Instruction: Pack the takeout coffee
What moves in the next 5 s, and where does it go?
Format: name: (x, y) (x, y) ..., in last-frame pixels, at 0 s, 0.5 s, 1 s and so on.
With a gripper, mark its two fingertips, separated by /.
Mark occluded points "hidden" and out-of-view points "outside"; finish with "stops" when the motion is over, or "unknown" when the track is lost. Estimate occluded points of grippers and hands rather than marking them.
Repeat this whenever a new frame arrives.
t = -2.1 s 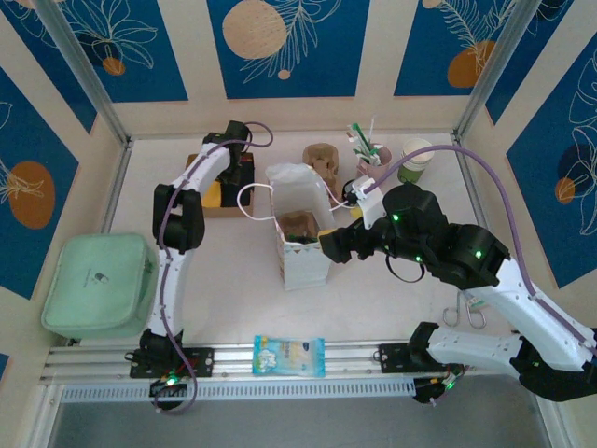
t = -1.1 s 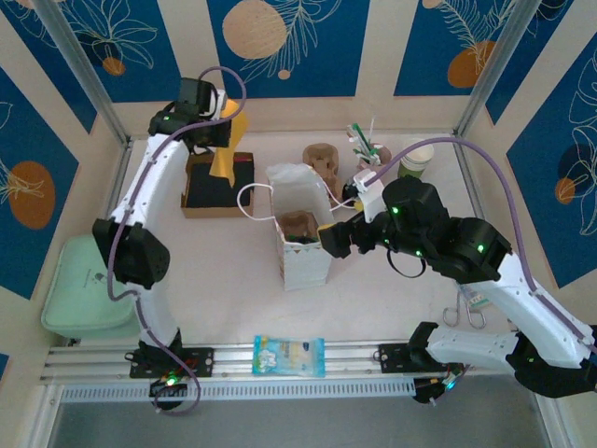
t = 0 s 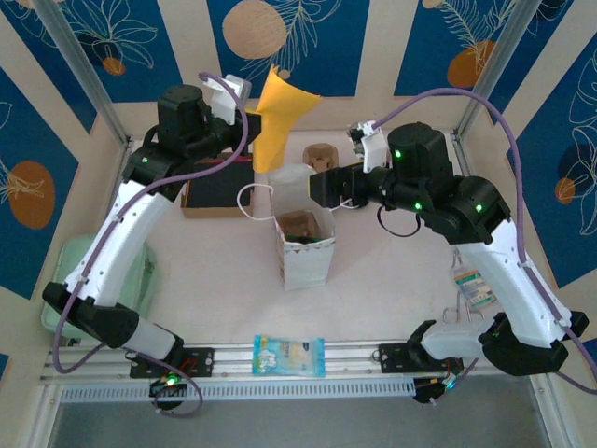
yellow napkin: (280, 118) (298, 128) (303, 142) (309, 156) (305, 157) (297, 152) (294, 156) (293, 168) (296, 175) (301, 176) (292, 185)
robot's left gripper: (262, 116)/(262, 116) (283, 129)/(283, 129) (288, 142)/(289, 142) (296, 152)/(296, 152) (300, 155)/(300, 155) (292, 153)/(300, 160) (291, 161)/(301, 170) (281, 159)/(295, 172) (270, 160)/(281, 170) (268, 160)/(278, 170) (268, 169)/(278, 178)
robot's right gripper: (312, 180)/(346, 169) (308, 153)/(342, 152) (303, 123)/(335, 130) (295, 116)/(323, 124) (298, 123)/(314, 126) (302, 125)/(307, 125) (296, 133)/(299, 133) (297, 143)/(300, 142) (306, 145)/(308, 144) (312, 146)/(314, 145) (297, 157)/(299, 157)

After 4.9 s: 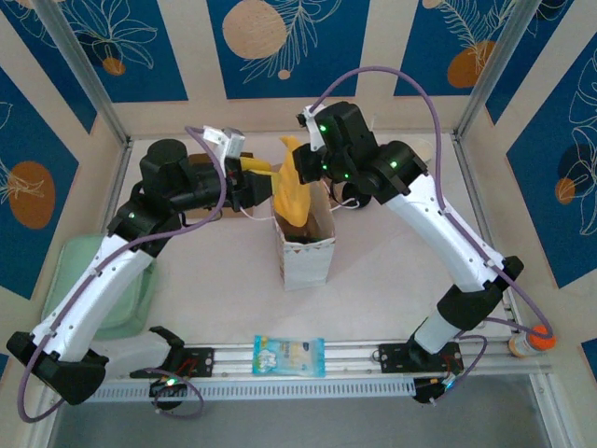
yellow napkin: (292, 183) (290, 189) (291, 191) (294, 193) (295, 196) (294, 200) (294, 201) (292, 201) stops
robot's left gripper: (269, 166)/(279, 175) (265, 174)/(274, 183) (264, 178)/(273, 187) (262, 181)/(271, 190) (260, 185)/(270, 194) (259, 188)/(269, 197) (257, 189)/(268, 198) (257, 190)/(267, 199) (257, 192)/(267, 200) (258, 195)/(268, 203) (259, 197)/(269, 205)
robot's right gripper: (300, 156)/(301, 155) (295, 162)/(296, 162) (297, 167)/(298, 166) (298, 172)/(299, 172) (299, 175)/(300, 175) (299, 183)/(300, 183) (299, 183)/(300, 183) (297, 179)/(297, 179) (296, 188)/(297, 187) (296, 187)/(299, 185) (298, 187)/(303, 185)

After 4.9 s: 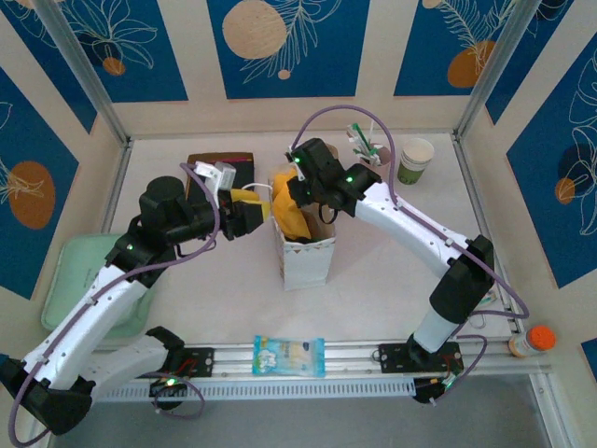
robot's right gripper: (297, 187)/(303, 185) (298, 187)/(304, 184) (298, 188)/(304, 186) (298, 194)/(305, 191) (291, 198)/(308, 190) (285, 197)/(305, 188) (282, 195)/(303, 185) (287, 185)/(309, 175) (277, 174)/(301, 163) (278, 187)/(300, 177) (283, 197)/(305, 187)

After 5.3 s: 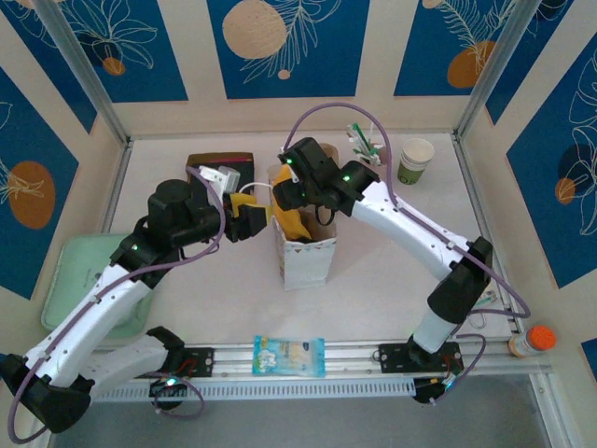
robot's left gripper: (256, 200)/(271, 209) (253, 199)/(269, 207) (249, 193)/(267, 201) (237, 186)/(260, 195) (206, 178)/(237, 186) (174, 181)/(215, 185) (175, 186)/(217, 190) (184, 199)/(223, 205) (183, 211)/(220, 217) (180, 217)/(217, 223) (173, 225)/(209, 231)
robot's right gripper: (284, 194)/(307, 183) (286, 198)/(309, 187) (288, 192)/(312, 181) (295, 183)/(322, 171) (327, 171)/(360, 164) (365, 176)/(398, 176) (379, 188)/(418, 189) (381, 204)/(419, 205) (379, 212)/(415, 214) (381, 223)/(416, 224) (395, 233)/(430, 237)

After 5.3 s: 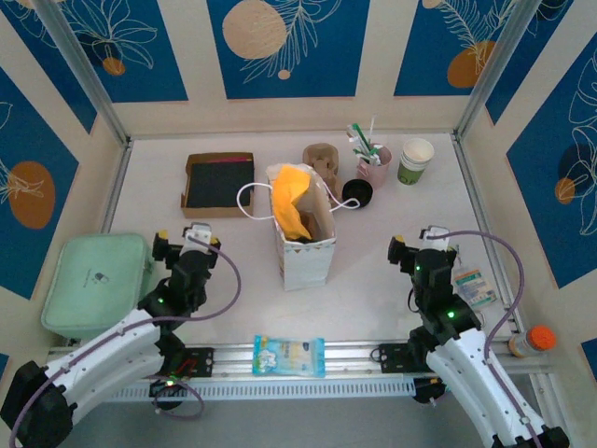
robot's left gripper: (166, 232)/(203, 235) (160, 243)/(198, 244) (157, 247)/(195, 246) (160, 248)/(197, 249) (156, 247)/(194, 246) (159, 246)/(196, 245) (157, 243)/(194, 241) (157, 239)/(194, 236) (155, 238)/(192, 234) stops
robot's right gripper: (402, 238)/(438, 245) (396, 245)/(432, 249) (392, 249)/(428, 251) (397, 249)/(434, 253) (399, 247)/(435, 251) (398, 238)/(434, 242) (396, 236)/(432, 239) (397, 232)/(432, 236) (396, 231)/(431, 235) (395, 230)/(430, 234) (393, 229)/(427, 232)

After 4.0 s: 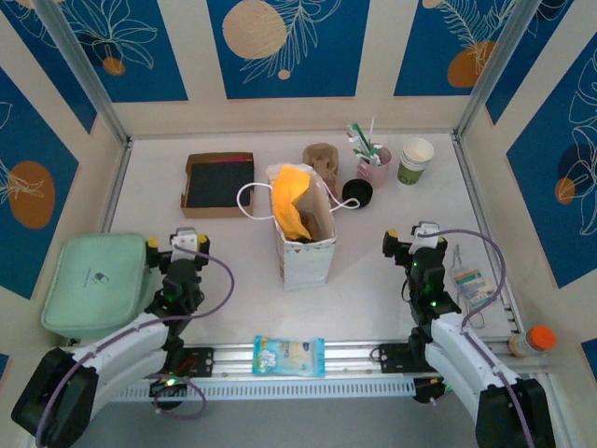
robot's left gripper: (155, 238)/(192, 234) (154, 237)/(190, 233) (155, 236)/(191, 232) (156, 235)/(192, 230) (156, 232)/(191, 227) (153, 230)/(189, 224) (149, 228)/(184, 220) (145, 231)/(180, 222) (149, 229)/(184, 221) (172, 221)/(206, 221) (176, 207)/(209, 209)
robot's right gripper: (396, 231)/(431, 235) (395, 230)/(430, 234) (393, 229)/(427, 232) (390, 222)/(423, 225) (388, 218)/(422, 221) (386, 216)/(420, 217) (390, 211)/(423, 213) (375, 217)/(407, 214) (374, 216)/(405, 213) (374, 216)/(405, 213) (378, 207)/(410, 207)

